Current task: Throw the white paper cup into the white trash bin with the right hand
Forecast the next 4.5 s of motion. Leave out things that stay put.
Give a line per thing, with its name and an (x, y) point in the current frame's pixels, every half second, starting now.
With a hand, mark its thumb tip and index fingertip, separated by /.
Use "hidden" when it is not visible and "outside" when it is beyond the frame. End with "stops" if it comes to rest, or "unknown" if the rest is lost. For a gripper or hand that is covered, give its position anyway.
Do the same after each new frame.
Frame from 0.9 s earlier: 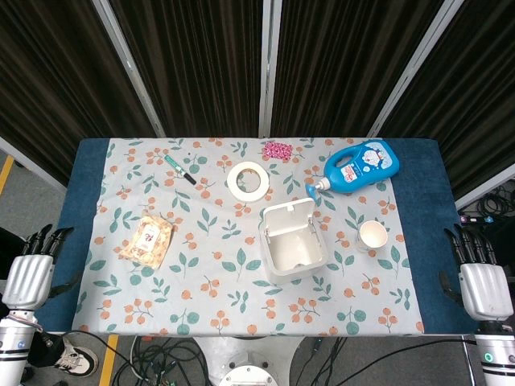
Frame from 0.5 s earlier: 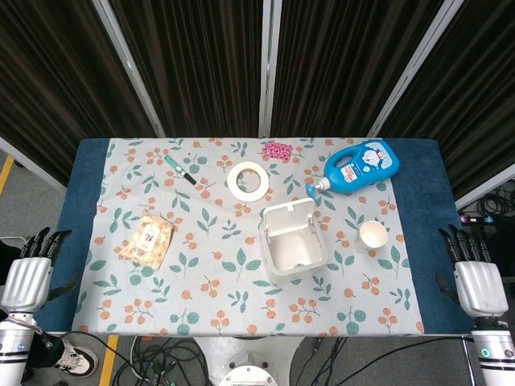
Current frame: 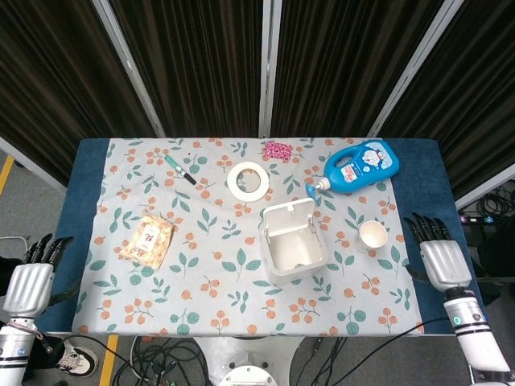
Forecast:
white paper cup: (371, 236) (371, 236) (371, 236) (371, 236) (369, 229) (352, 218) (317, 232) (295, 245) (291, 247) (291, 247)
right robot hand: (406, 265)/(404, 218) (383, 257)/(376, 213) (367, 251)/(358, 211) (366, 248)/(357, 215) (365, 240)/(356, 213) (351, 231)/(339, 202) (317, 244)/(301, 216) (306, 257)/(285, 213) (329, 254)/(313, 204) (404, 267)/(400, 217)

